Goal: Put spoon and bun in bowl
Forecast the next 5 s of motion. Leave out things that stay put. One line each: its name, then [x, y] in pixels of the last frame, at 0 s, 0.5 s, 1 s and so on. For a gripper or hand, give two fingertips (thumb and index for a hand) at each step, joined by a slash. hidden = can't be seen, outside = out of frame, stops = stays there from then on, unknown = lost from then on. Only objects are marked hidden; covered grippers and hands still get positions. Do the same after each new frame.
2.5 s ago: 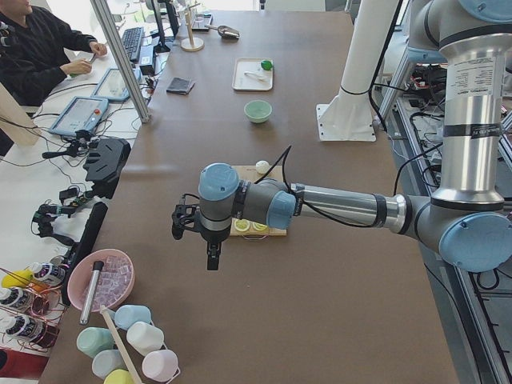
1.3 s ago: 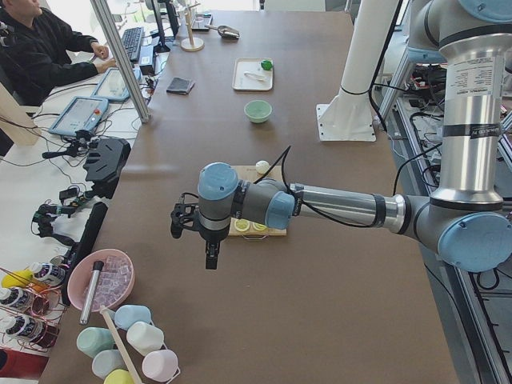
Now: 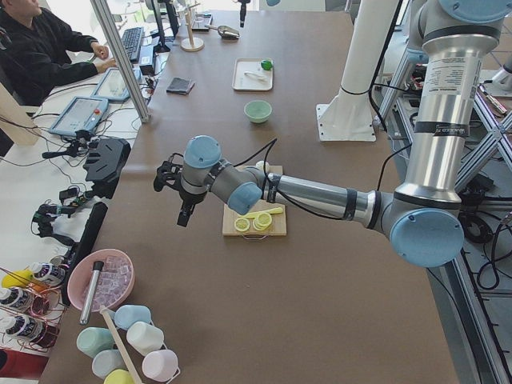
white spoon: [255, 76] [255, 76] [255, 76] [255, 76] [255, 76] [255, 75] [254, 70] [253, 72] [253, 74] [253, 79] [253, 86]
hand on the left: [111, 60]/[117, 63] [94, 67]/[100, 71] [78, 74]/[83, 78] stops
hand on the right: [98, 55]/[104, 58] [98, 55]/[104, 58] [98, 55]/[104, 58] [98, 55]/[104, 58] [98, 55]/[104, 58] [84, 48]/[87, 48] [29, 19]/[22, 11] stops
robot's left gripper: [184, 223]/[193, 199] [189, 202]/[198, 181] [192, 193]/[200, 172] [192, 193]/[200, 172] [193, 192]/[201, 172] [193, 192]/[202, 172] [198, 185]/[206, 166] [220, 173]/[228, 156] [242, 172]/[249, 156] [254, 172]/[261, 157] [258, 172]/[262, 165]
robot's right gripper: [243, 28]/[244, 23] [245, 50]/[249, 43] [250, 68]/[253, 60] [252, 76]/[255, 69] [252, 79]/[254, 72] [252, 77]/[253, 76] [248, 71]/[248, 69] [245, 70]/[246, 69] [247, 75]/[247, 74] [246, 80]/[247, 78] [244, 85]/[245, 83]

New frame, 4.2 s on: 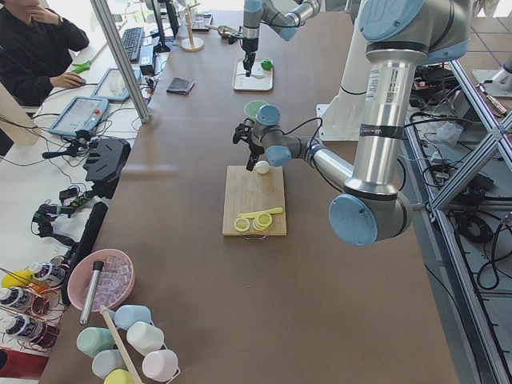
white spoon: [253, 75] [253, 82] [253, 89] [253, 94] hidden hidden hidden [250, 110] stops
white bun: [262, 166] [263, 163] [264, 160] [264, 155] [259, 144] [254, 134] [251, 122] [259, 97] [254, 102] [257, 107] [260, 111]
hand on the right: [33, 18]/[25, 10] [32, 18]/[24, 10] [32, 18]/[24, 10] [32, 18]/[24, 10] [33, 19]/[26, 11] [35, 19]/[29, 11] [46, 21]/[42, 14] [125, 33]/[134, 34] [126, 34]/[135, 34] [97, 25]/[102, 23] [64, 16]/[63, 11]
robot's left gripper: [248, 170]/[255, 155] [255, 174]/[262, 160] [260, 167]/[263, 162] [258, 157]/[259, 153] [253, 154]/[254, 151] [251, 150]/[252, 147] [245, 122]/[246, 120] [253, 100]/[254, 98] [250, 104]/[251, 101] [248, 104]/[249, 96] [244, 106]/[248, 91]
robot's right gripper: [247, 77]/[248, 76] [244, 82]/[246, 81] [245, 87]/[246, 85] [248, 98]/[249, 97] [252, 107]/[253, 105] [248, 106]/[250, 102] [242, 93]/[248, 86] [243, 76]/[245, 68] [244, 69]/[243, 61] [241, 64]/[240, 56] [237, 56]/[236, 48]

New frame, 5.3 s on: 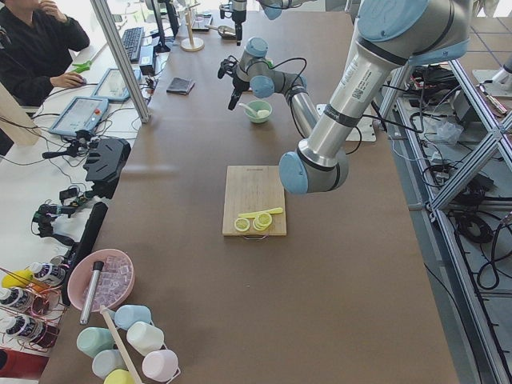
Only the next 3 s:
hand on the right: [42, 10]/[38, 3] [42, 10]/[37, 3] [41, 10]/[36, 4] [41, 10]/[34, 4] [43, 10]/[36, 4] [53, 18]/[50, 14] [71, 34]/[75, 32]
robot's left gripper: [229, 111]/[236, 97] [193, 148]/[204, 134] [170, 194]/[185, 177] [178, 233]/[191, 212] [188, 243]/[199, 219] [191, 247]/[201, 222] [192, 248]/[201, 224]
robot's right gripper: [239, 46]/[238, 37] [248, 27]/[248, 18] [255, 17]/[256, 8] [261, 13]/[261, 6] stops

